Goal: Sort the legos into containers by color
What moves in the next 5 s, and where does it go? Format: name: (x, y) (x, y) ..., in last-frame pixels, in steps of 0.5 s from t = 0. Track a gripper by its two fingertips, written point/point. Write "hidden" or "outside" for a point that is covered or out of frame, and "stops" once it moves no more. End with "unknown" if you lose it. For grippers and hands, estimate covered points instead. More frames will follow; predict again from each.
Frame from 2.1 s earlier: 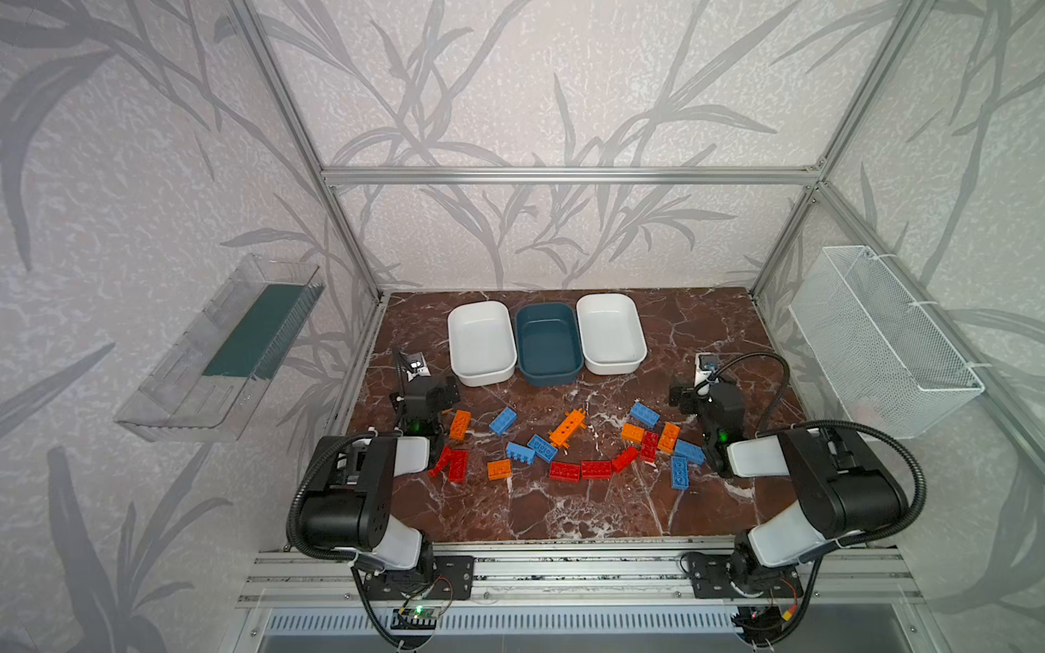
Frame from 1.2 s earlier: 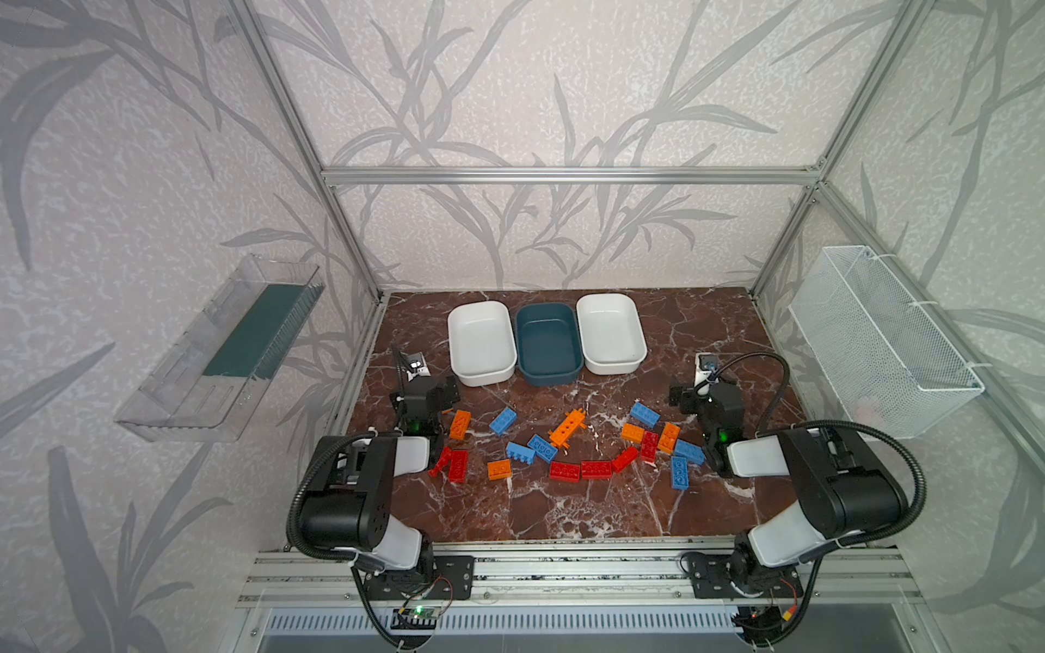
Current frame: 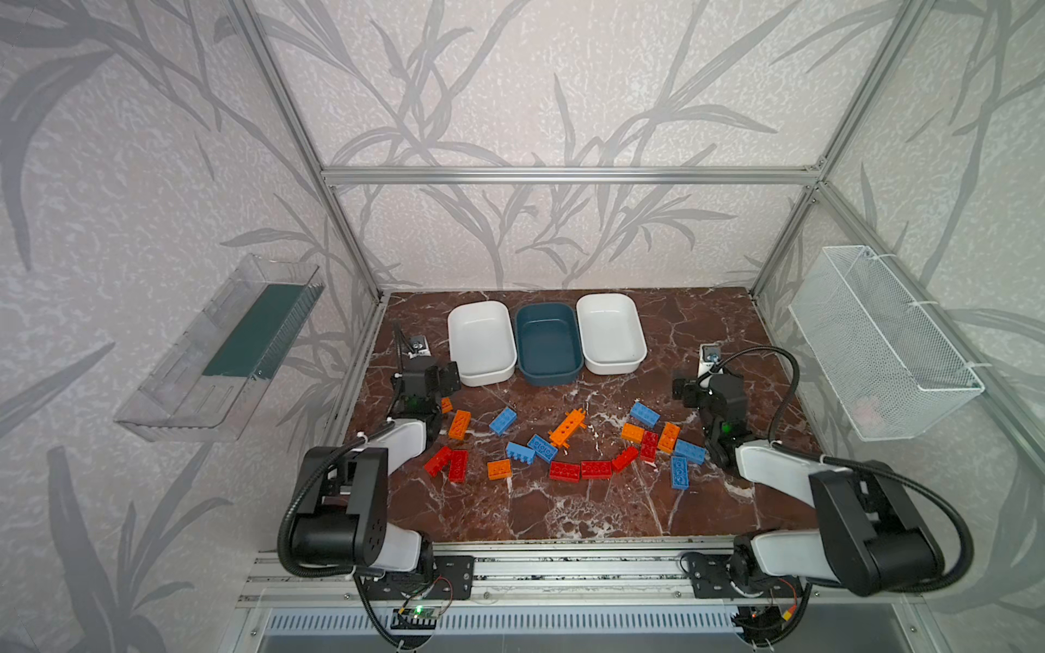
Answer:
blue lego brick: (645, 415) (645, 415) (645, 415) (645, 415) (645, 415) (647, 420) (650, 418) hidden (600, 335) stops
left gripper: (394, 377)/(456, 369) (428, 385)/(486, 383) (470, 404)/(522, 411) (475, 406)/(527, 415) (475, 406)/(527, 416) (475, 406)/(526, 418) (479, 404)/(531, 414) (493, 397)/(545, 401) (501, 392)/(551, 396) (509, 402)/(565, 413) (536, 434)/(601, 462)
right gripper: (674, 382)/(733, 379) (660, 389)/(702, 394) (644, 409)/(663, 422) (639, 411)/(657, 422) (635, 410)/(656, 418) (640, 420)/(656, 413) (638, 399)/(654, 392) (616, 347)/(631, 341) (596, 335)/(614, 332) (619, 366)/(642, 365) (667, 437)/(694, 442)

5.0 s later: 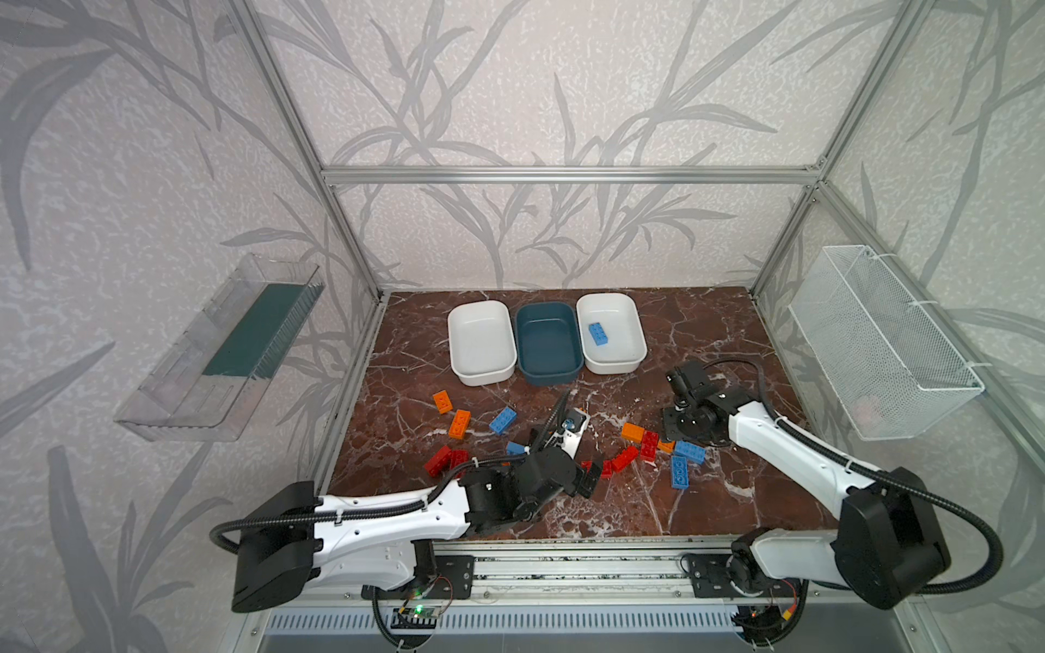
blue lego brick: (689, 452) hidden hidden hidden (686, 451) (684, 444) (676, 414) (639, 358) (611, 332) stops
left gripper: (536, 433)/(601, 460) (532, 441)/(597, 472) (527, 442)/(593, 472) (523, 443)/(589, 472) (517, 444)/(584, 473) (505, 446)/(572, 472) (504, 444)/(571, 470) (511, 436)/(580, 457) (503, 423)/(572, 439) (493, 418)/(562, 433) (495, 428)/(564, 445)
right gripper: (665, 434)/(692, 441) (680, 453)/(704, 455) (680, 455)/(701, 459) (676, 451)/(697, 457) (674, 446)/(695, 454) (669, 436)/(690, 446) (661, 406)/(682, 414) (626, 353)/(647, 358) (599, 329)/(620, 332) (592, 324)/(619, 325) (618, 360)/(646, 361)

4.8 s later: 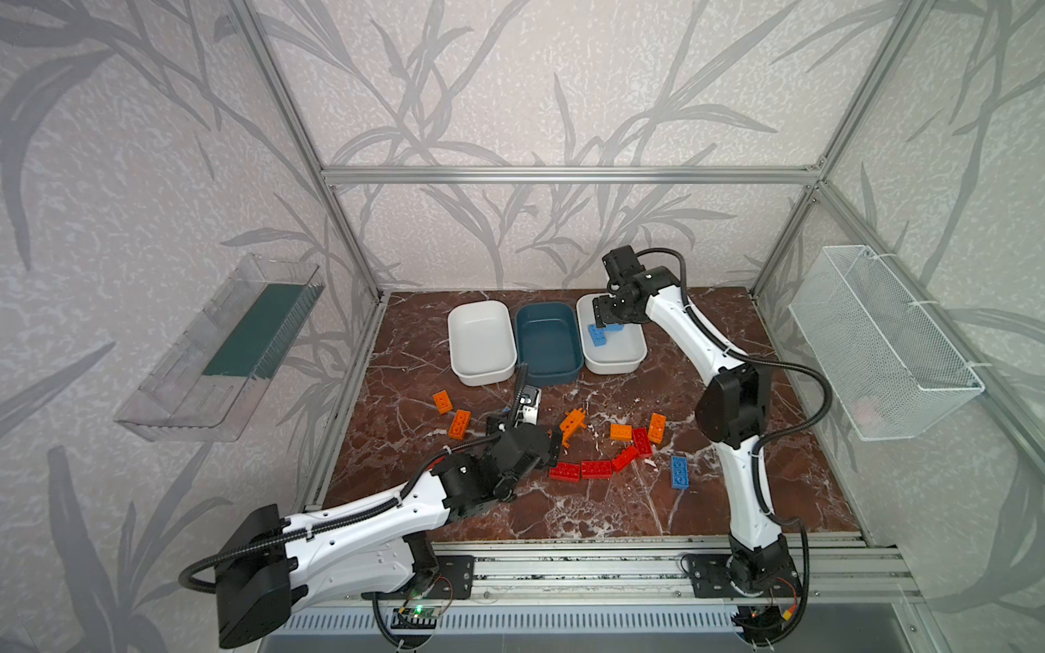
blue lego brick: (679, 472) (679, 472) (679, 472) (673, 458) (649, 405) (619, 348) (617, 340) hidden (617, 340) stops
left gripper: (490, 420)/(560, 433) (506, 444)/(573, 469) (527, 441)/(591, 473) (528, 440)/(589, 473) (504, 442)/(571, 466) (475, 430)/(542, 440) (467, 421)/(533, 424) (473, 422)/(529, 433) (492, 417)/(528, 427) (495, 418)/(521, 430) (495, 421)/(515, 433)
right gripper: (596, 322)/(624, 322) (661, 438)/(689, 441) (666, 465)/(693, 469) (662, 461)/(683, 465) (639, 408)/(659, 410) (610, 351)/(629, 353) (602, 334)/(628, 335) (599, 354)/(627, 353) (623, 397)/(637, 414) (626, 415)/(640, 436) (625, 423)/(642, 444)

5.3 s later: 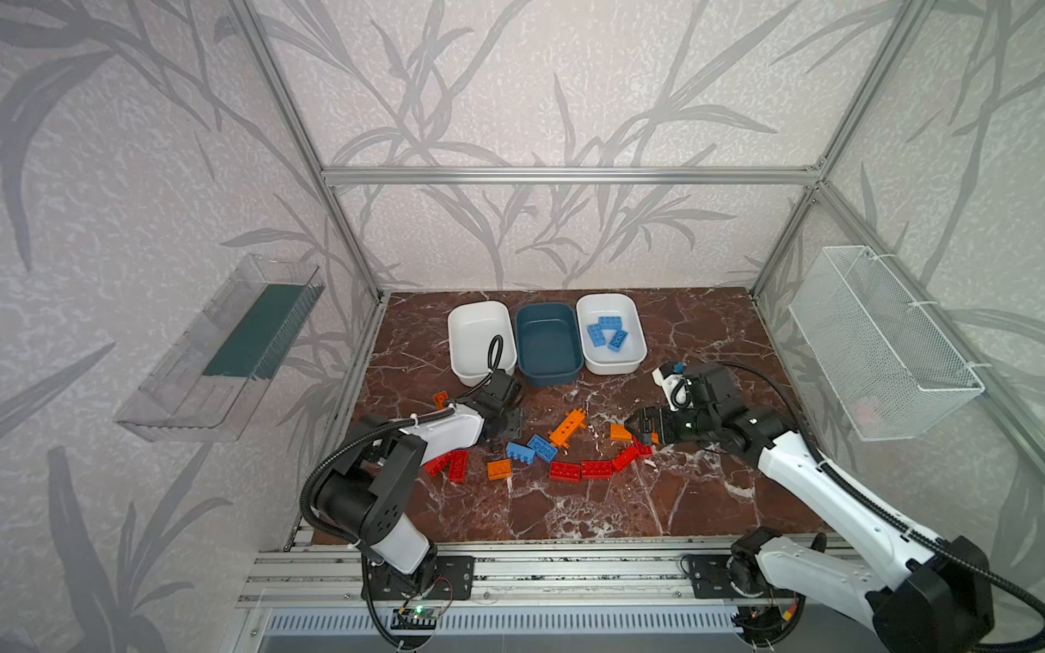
left gripper: (496, 423)/(511, 434) (498, 422)/(513, 433) (515, 409)/(530, 420) (560, 368)/(575, 376) (591, 344)/(610, 350) (589, 359)/(615, 364) (559, 407)/(585, 417) (530, 449)/(556, 464) (534, 449)/(557, 464) (534, 447)/(553, 460) (536, 446)/(550, 457)
right gripper: (625, 423)/(642, 444) (624, 421)/(640, 441) (630, 420)/(644, 443) (650, 423)/(657, 450) (648, 422)/(659, 448) (649, 420)/(660, 447) (646, 422)/(659, 450) (641, 428)/(655, 456) stops

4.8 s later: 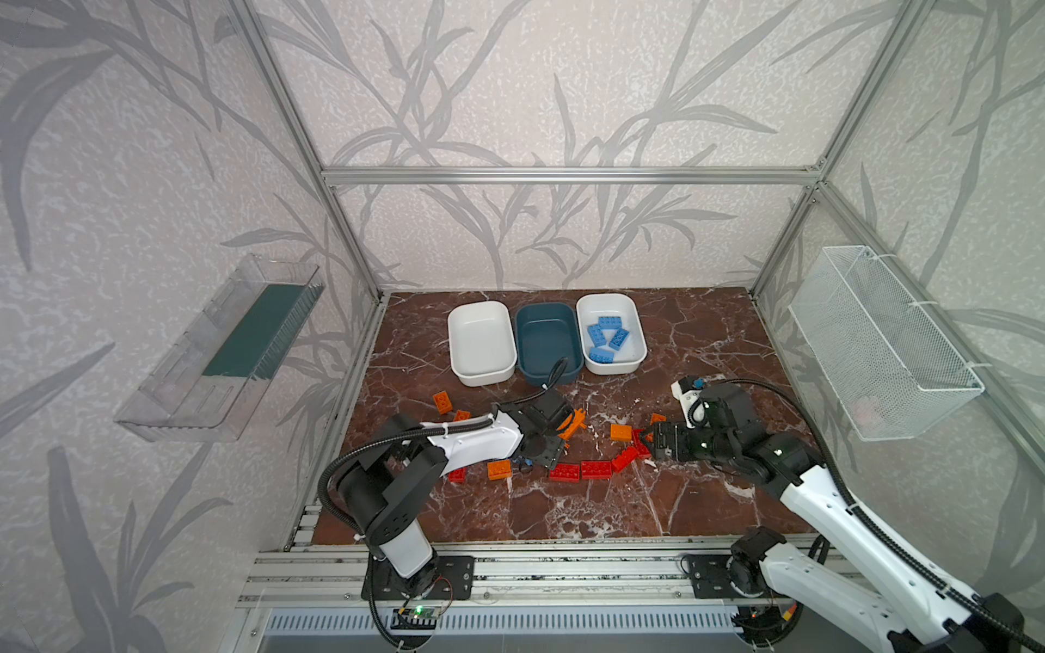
left gripper: (534, 449)/(549, 460) (539, 439)/(554, 451) (576, 381)/(592, 390) (598, 346)/(618, 351) (579, 357)/(611, 363) (523, 430)/(556, 437) (512, 462)/(544, 470) (511, 465)/(537, 472) (511, 464)/(530, 470) (519, 446)/(537, 451) (554, 390)/(572, 397)
right gripper: (640, 431)/(655, 459) (642, 431)/(656, 459) (646, 441)/(662, 469) (648, 441)/(662, 470) (641, 438)/(653, 467) (619, 438)/(636, 465) (611, 443)/(629, 472) (611, 444)/(629, 473) (611, 444)/(629, 473) (612, 443)/(629, 471) (621, 442)/(638, 470)

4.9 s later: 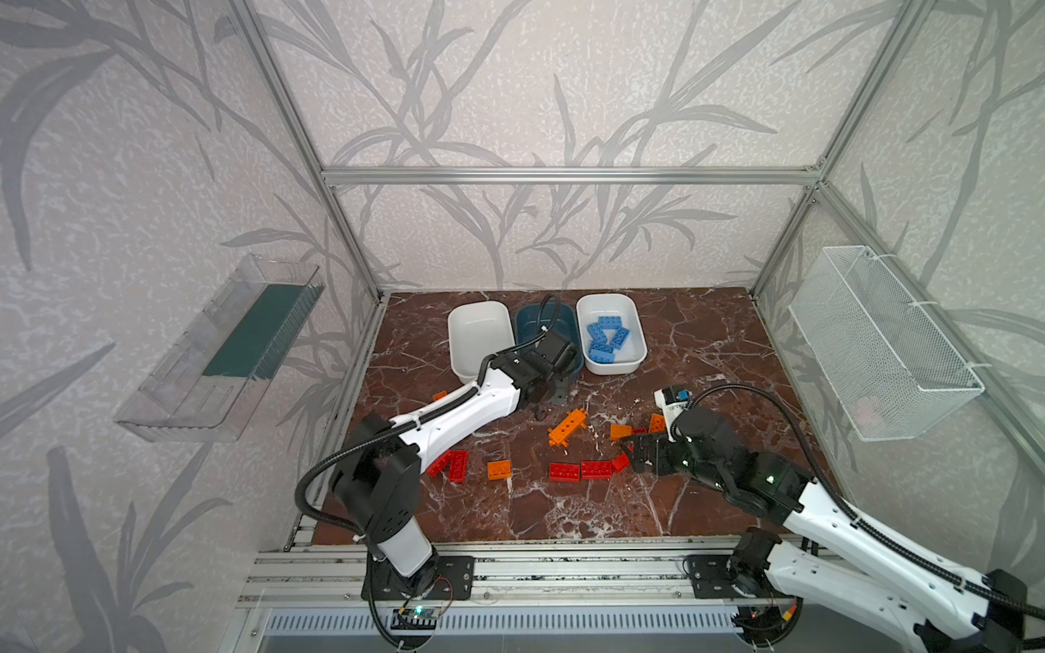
left gripper: (547, 398)/(565, 405) (583, 359)/(601, 363) (600, 335)/(624, 337) (578, 344)/(607, 345) (509, 398)/(539, 401) (454, 426)/(484, 428) (442, 406)/(471, 408) (441, 410)/(465, 412) (435, 410)/(454, 412) (463, 394)/(481, 396) (496, 377)/(513, 379)
right gripper: (617, 442)/(635, 470) (634, 438)/(649, 467) (644, 434)/(656, 464) (640, 436)/(653, 465) (603, 458)/(623, 487) (564, 457)/(584, 485) (562, 439)/(580, 465) (563, 432)/(581, 458) (566, 430)/(583, 456) (577, 434)/(594, 460) (589, 439)/(608, 465)

